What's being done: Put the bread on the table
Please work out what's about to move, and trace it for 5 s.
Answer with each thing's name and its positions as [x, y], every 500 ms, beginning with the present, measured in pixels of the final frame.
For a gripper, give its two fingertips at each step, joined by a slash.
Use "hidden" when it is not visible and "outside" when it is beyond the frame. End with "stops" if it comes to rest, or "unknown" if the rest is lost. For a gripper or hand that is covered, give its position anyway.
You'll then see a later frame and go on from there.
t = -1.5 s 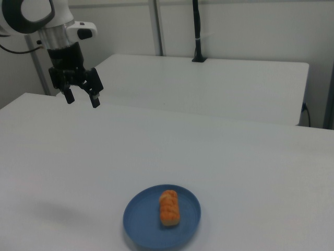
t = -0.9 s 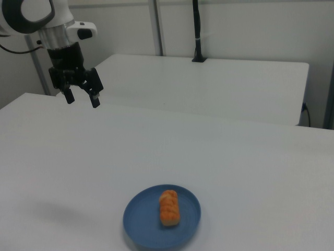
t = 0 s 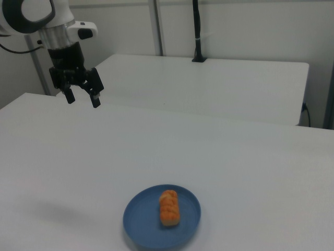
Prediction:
golden bread roll: [169, 208] [169, 208] [169, 208] [169, 208] [169, 208] [169, 208] [169, 208] [169, 208] [169, 208] [168, 204] [166, 195]
gripper: [98, 107]/[74, 103] [100, 107]/[77, 103] [120, 113]/[93, 110] [148, 126]/[116, 124] [167, 156]/[134, 155] [178, 188]/[146, 186] [186, 203]/[156, 202] [186, 212]/[158, 211] [182, 215]/[162, 214] [177, 214]/[168, 214] [171, 204]/[165, 204]

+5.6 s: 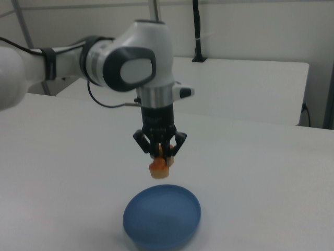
golden bread roll: [162, 161] [142, 147] [123, 133] [103, 120] [95, 123] [87, 127] [84, 131] stops
gripper: [168, 169]/[161, 168] [152, 144]/[146, 143] [131, 125]/[126, 123] [107, 124]/[103, 123] [93, 127]/[89, 126] [89, 132]/[85, 131] [89, 135]/[82, 133] [92, 136]/[77, 131] [91, 131]/[75, 126] [88, 122]/[72, 117] [100, 116]/[80, 114]

